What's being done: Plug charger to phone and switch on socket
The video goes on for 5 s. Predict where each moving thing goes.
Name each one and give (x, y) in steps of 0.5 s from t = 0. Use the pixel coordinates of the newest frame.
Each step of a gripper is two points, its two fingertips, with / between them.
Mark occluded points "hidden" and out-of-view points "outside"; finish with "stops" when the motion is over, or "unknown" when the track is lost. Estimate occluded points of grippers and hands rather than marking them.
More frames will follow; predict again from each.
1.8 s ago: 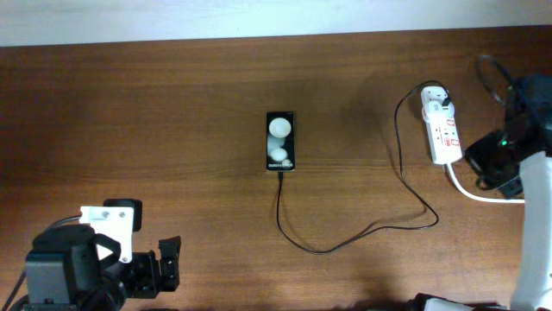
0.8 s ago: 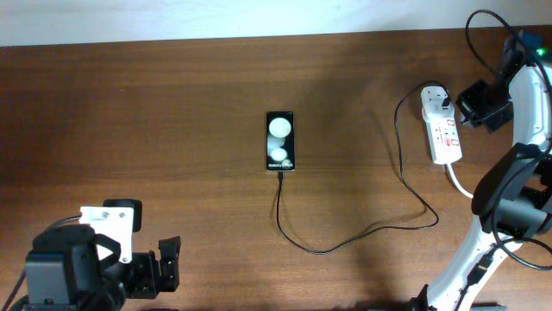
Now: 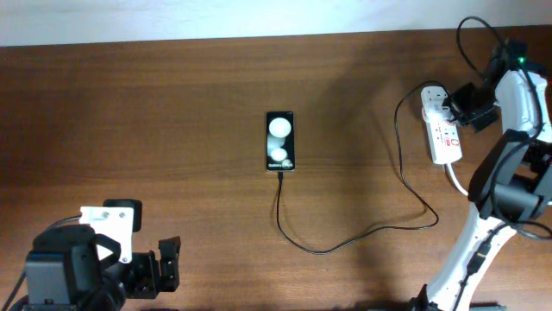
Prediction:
robot's right gripper: (452, 120)/(452, 121) (449, 122)/(449, 122) (443, 140)/(443, 140) (453, 142)/(453, 142) (427, 119)/(427, 119) (425, 143)/(425, 143) (400, 169)/(458, 180) (395, 166)/(451, 175) (440, 207)/(502, 219) (442, 261)/(498, 270) (422, 214)/(480, 209)

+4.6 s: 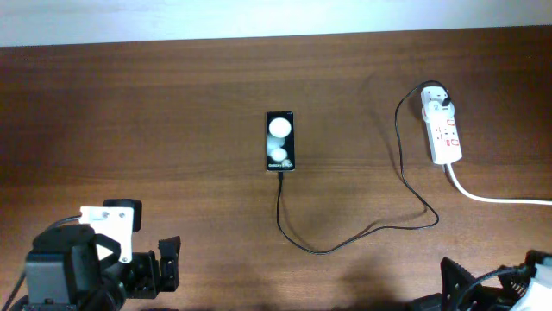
robot's left gripper: (123, 242)/(179, 241) (123, 242)/(179, 241) (123, 242)/(179, 241) (123, 242)/(179, 241) (123, 242)/(179, 241) (123, 242)/(179, 241) (125, 264)/(181, 266) (166, 213)/(210, 221) (160, 194)/(204, 199) stops
robot's right gripper: (444, 260)/(499, 268) (413, 206)/(470, 198) (380, 192)/(427, 181) stops

